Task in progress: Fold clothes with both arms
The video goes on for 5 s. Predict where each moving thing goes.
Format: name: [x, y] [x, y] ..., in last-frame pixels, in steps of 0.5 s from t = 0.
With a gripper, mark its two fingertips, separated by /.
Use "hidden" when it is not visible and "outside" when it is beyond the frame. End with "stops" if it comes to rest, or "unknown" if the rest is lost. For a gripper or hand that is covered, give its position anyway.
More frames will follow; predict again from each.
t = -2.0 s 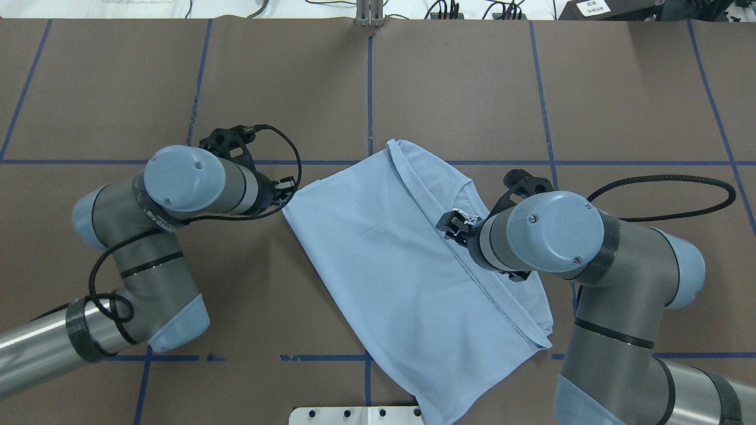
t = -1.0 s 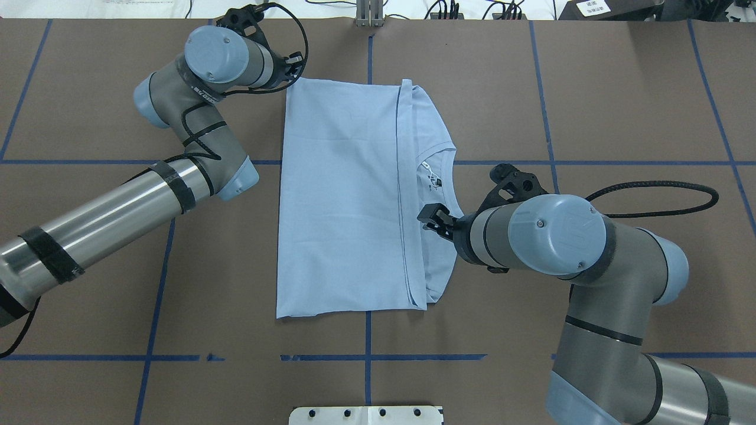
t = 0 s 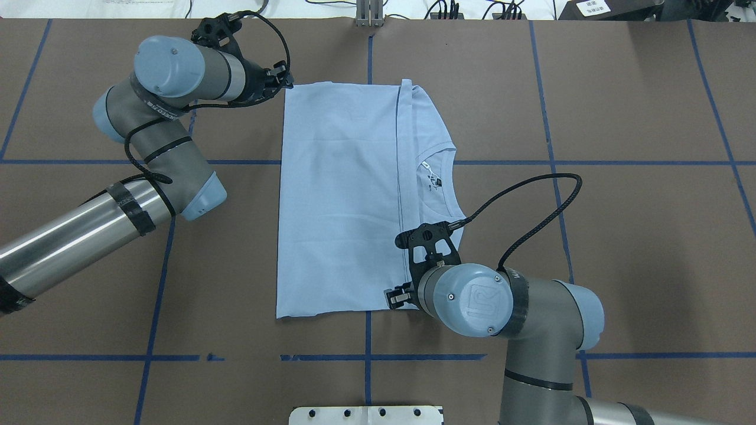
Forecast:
light blue t-shirt: [361, 198] [361, 198] [361, 198] [361, 198] [367, 200] [374, 205] stops
robot's right gripper: [398, 292]/[439, 280] [407, 296]/[423, 288] [406, 302]/[421, 295] [416, 299]/[417, 298] [439, 285]/[440, 284] [459, 300]/[459, 300] [457, 305]/[465, 301] [443, 291]/[471, 280] [444, 272]/[459, 266] [453, 267]/[453, 267] [465, 271]/[465, 271]

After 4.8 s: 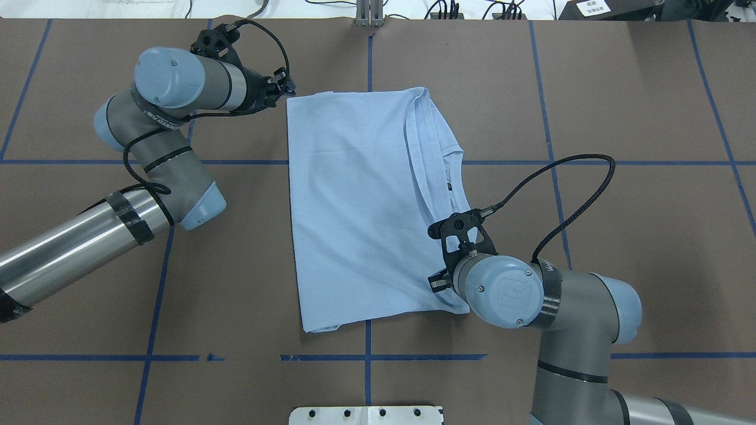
robot's left gripper: [276, 102]/[294, 92] [278, 104]/[295, 92] [278, 105]/[295, 94] [278, 106]/[295, 95] [278, 106]/[295, 95] [278, 106]/[296, 95] [279, 107]/[296, 96] [279, 107]/[297, 96] [279, 107]/[297, 96] [280, 107]/[297, 96] [293, 124]/[311, 112]
robot's right gripper: [460, 270]/[460, 270] [466, 272]/[466, 272] [447, 276]/[470, 272] [432, 283]/[472, 297] [427, 277]/[464, 297] [429, 269]/[465, 289] [431, 272]/[466, 292] [433, 276]/[468, 296] [441, 282]/[458, 292] [445, 290]/[448, 292] [442, 290]/[445, 292]

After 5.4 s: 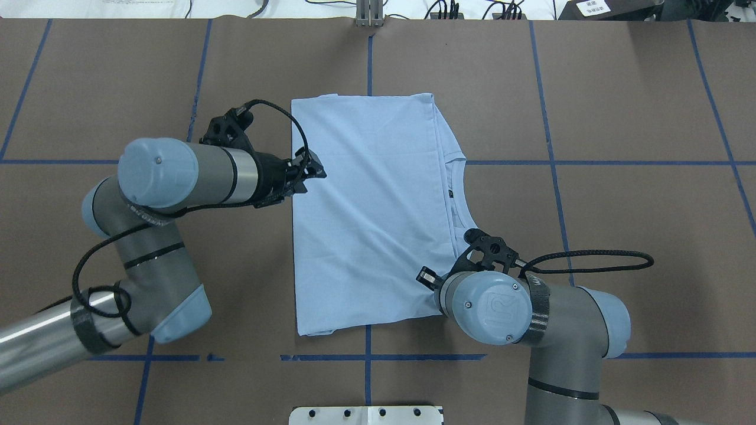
light blue t-shirt: [377, 211] [377, 211] [377, 211] [377, 211] [377, 214] [377, 222] [377, 234] [376, 210] [379, 194] [374, 183] [367, 173]
robot's left gripper: [308, 189]/[326, 175] [299, 282]/[321, 267] [295, 325]/[318, 309] [297, 334]/[316, 320] [307, 331]/[310, 329] [308, 330]/[309, 329] [313, 330]/[314, 330] [303, 252]/[304, 251] [293, 184]/[294, 183] [294, 146]/[294, 146] [281, 86]/[284, 84]
robot's right gripper: [442, 290]/[445, 291] [442, 289]/[445, 291] [442, 289]/[444, 291] [441, 289]/[444, 291] [440, 289]/[443, 291] [444, 289]/[447, 290] [442, 296]/[445, 299] [444, 240]/[447, 243] [430, 170]/[432, 173] [418, 145]/[420, 147] [411, 108]/[425, 123]

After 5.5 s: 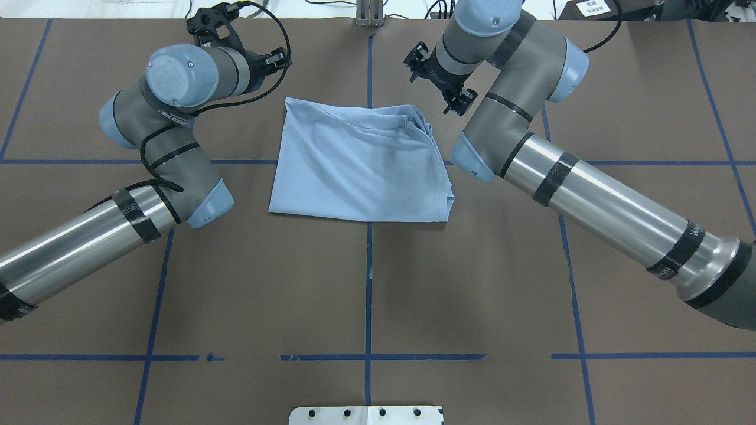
robot's left gripper: [263, 74]/[287, 64] [240, 95]/[264, 87] [137, 81]/[163, 86] outside/[20, 58] outside outside outside outside outside outside outside
robot's right gripper: [411, 81]/[442, 110] [413, 94]/[447, 122] [514, 103]/[553, 119] [696, 104]/[742, 107] outside outside outside outside outside outside outside

